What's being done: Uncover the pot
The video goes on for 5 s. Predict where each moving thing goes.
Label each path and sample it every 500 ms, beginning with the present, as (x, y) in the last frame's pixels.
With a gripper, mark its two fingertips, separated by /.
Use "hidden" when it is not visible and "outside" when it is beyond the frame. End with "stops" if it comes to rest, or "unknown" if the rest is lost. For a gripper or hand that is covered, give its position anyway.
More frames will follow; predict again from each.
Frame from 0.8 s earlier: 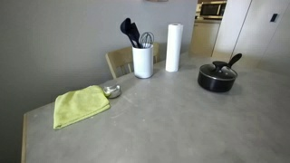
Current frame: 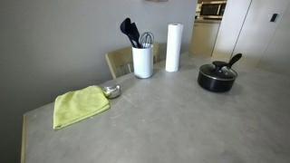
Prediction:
gripper: outside outside (263, 13)/(260, 16) (257, 36)/(261, 40) (254, 41)/(258, 45) (235, 52)/(238, 58) (228, 62)/(231, 67) (224, 60)/(228, 66) (220, 63)/(223, 69) (219, 66)/(220, 69) (219, 65)/(220, 67)

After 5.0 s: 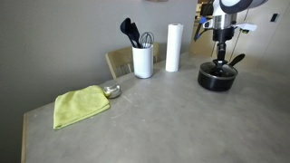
glass lid with black knob: (219, 69) (221, 68) (221, 74) (208, 93) (188, 106) (176, 110) (176, 107) (176, 104) (180, 103) (187, 103) (191, 103)
gripper: (219, 65)/(220, 67) (222, 59)/(222, 61) (221, 67)/(219, 70) (210, 85)/(206, 88) (188, 102)/(181, 105) (179, 103)/(170, 105) (180, 102)/(172, 103) (180, 99)/(172, 100) (196, 97)/(180, 101) (215, 80)/(196, 89) (225, 67)/(204, 78)

